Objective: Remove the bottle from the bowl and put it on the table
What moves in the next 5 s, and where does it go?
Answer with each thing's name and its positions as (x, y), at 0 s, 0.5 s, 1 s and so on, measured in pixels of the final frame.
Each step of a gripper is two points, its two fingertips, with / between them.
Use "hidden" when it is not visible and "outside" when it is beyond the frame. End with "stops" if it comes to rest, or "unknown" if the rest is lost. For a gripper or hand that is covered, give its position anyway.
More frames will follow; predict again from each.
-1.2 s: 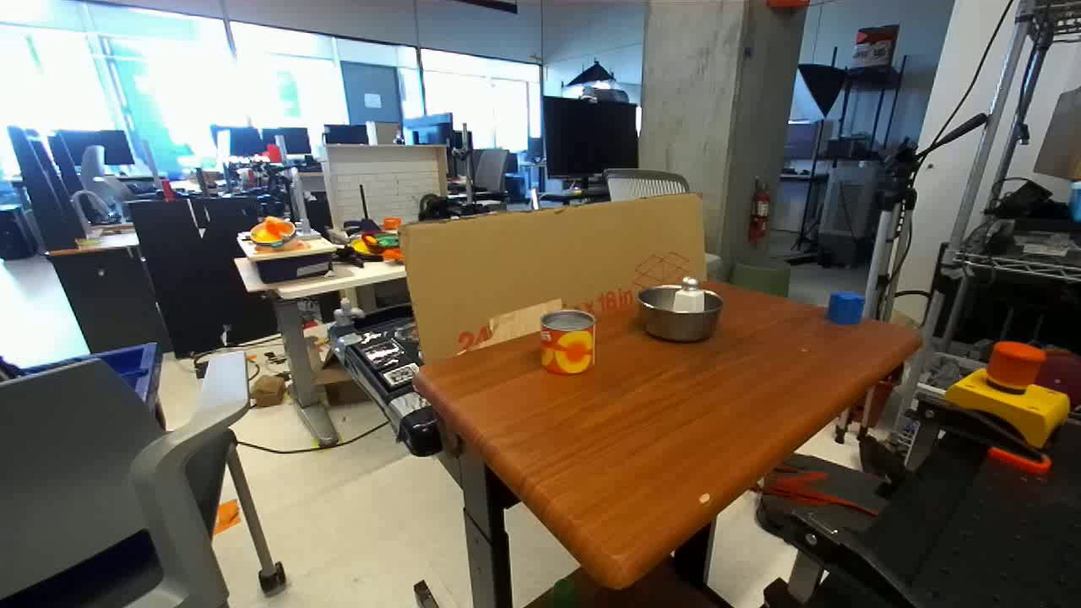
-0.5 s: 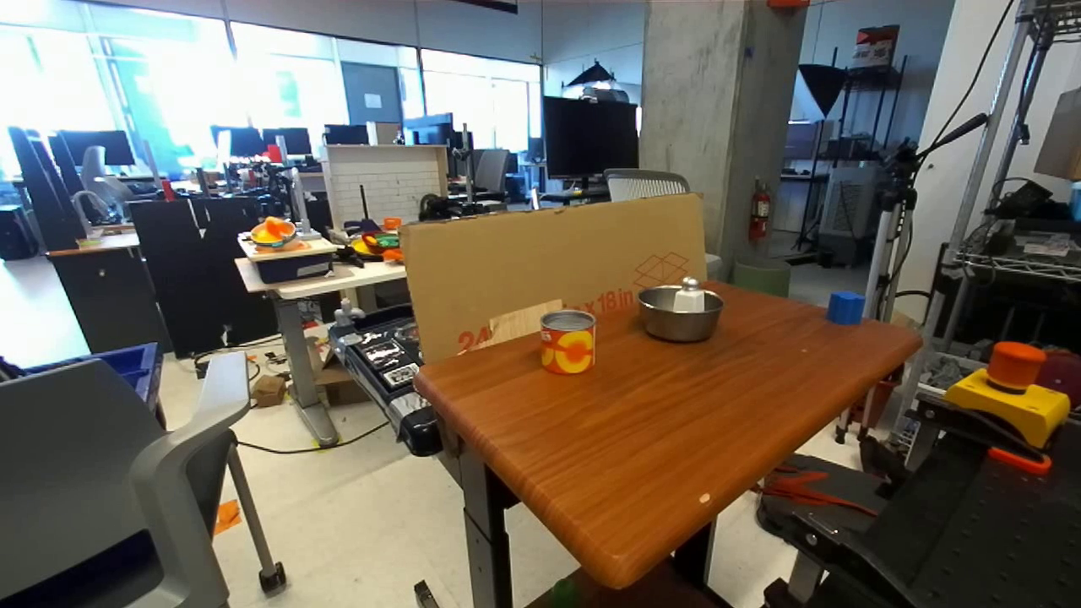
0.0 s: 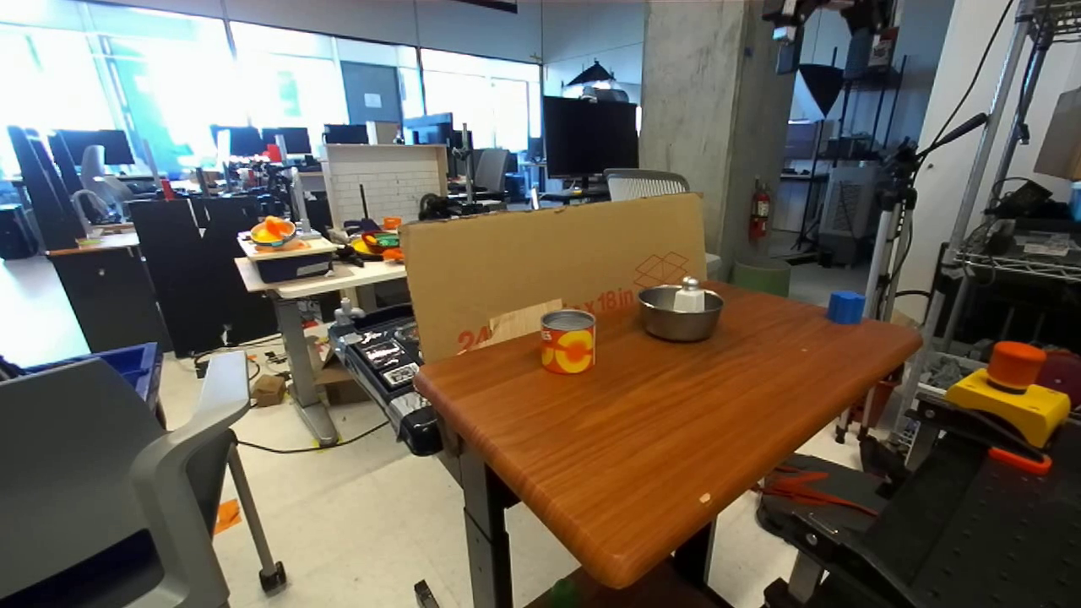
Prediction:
small white bottle with silver cap: (687, 306) (687, 306) (687, 306) (687, 306) (687, 306) (687, 306) (682, 290) (680, 251) (762, 209) (794, 270) (793, 321)
gripper: (853, 79)/(791, 77) (802, 161)/(750, 175) (768, 204)/(724, 220) (746, 234)/(708, 255) (727, 253)/(691, 275) (716, 277)/(698, 290) (700, 279)/(690, 285) (699, 225)/(690, 231) (793, 172)/(786, 176) (817, 248)/(809, 255) (820, 298)/(809, 306)

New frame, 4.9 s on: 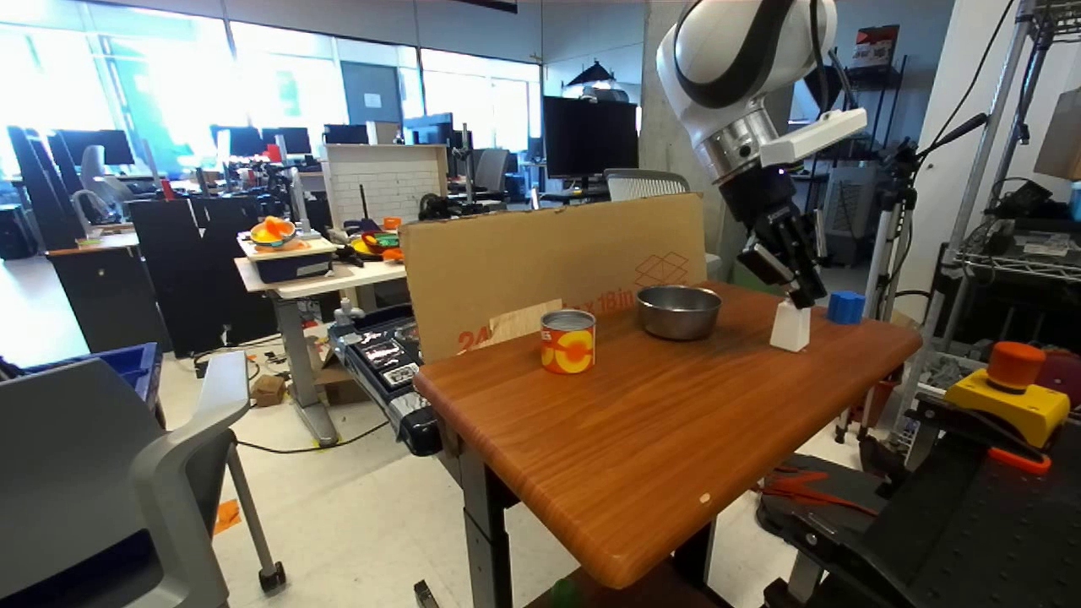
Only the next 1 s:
gripper: (818, 297)/(807, 305) (828, 293)/(805, 308) (812, 222)/(761, 240)

